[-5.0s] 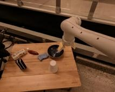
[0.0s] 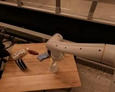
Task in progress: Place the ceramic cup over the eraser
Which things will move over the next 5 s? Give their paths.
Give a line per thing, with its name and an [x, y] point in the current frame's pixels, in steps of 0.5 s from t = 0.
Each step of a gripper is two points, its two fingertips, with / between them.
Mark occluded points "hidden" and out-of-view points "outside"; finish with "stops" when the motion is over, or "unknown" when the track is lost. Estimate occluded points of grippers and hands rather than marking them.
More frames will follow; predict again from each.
white ceramic cup: [53, 67] [53, 67] [53, 66] [53, 66] [52, 66] [52, 66] [52, 65] [51, 65] [51, 65] stops
robot gripper: [51, 66]/[62, 62] [51, 65]/[61, 62] [50, 65]/[61, 62] [50, 65]/[60, 62] [50, 64]/[59, 62] [50, 64]/[58, 61] [49, 64]/[57, 61] [49, 63]/[56, 61] [49, 63]/[55, 61] [49, 63]/[55, 61] [49, 62]/[54, 61]

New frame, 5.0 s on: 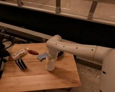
white ceramic cup: [51, 65] [47, 64] [44, 63] [40, 62] [37, 62] [34, 61] [30, 60] [27, 60] [23, 59] [20, 58] [17, 57]
robot gripper: [49, 62]/[54, 61] [45, 62]/[50, 60] [41, 61]/[47, 59] [38, 60]/[43, 58] [34, 60]/[40, 58] [30, 59]/[36, 57] [27, 58]/[33, 56] [23, 58]/[29, 55] [19, 57]/[26, 55] [16, 56]/[22, 54] [12, 55]/[19, 53]

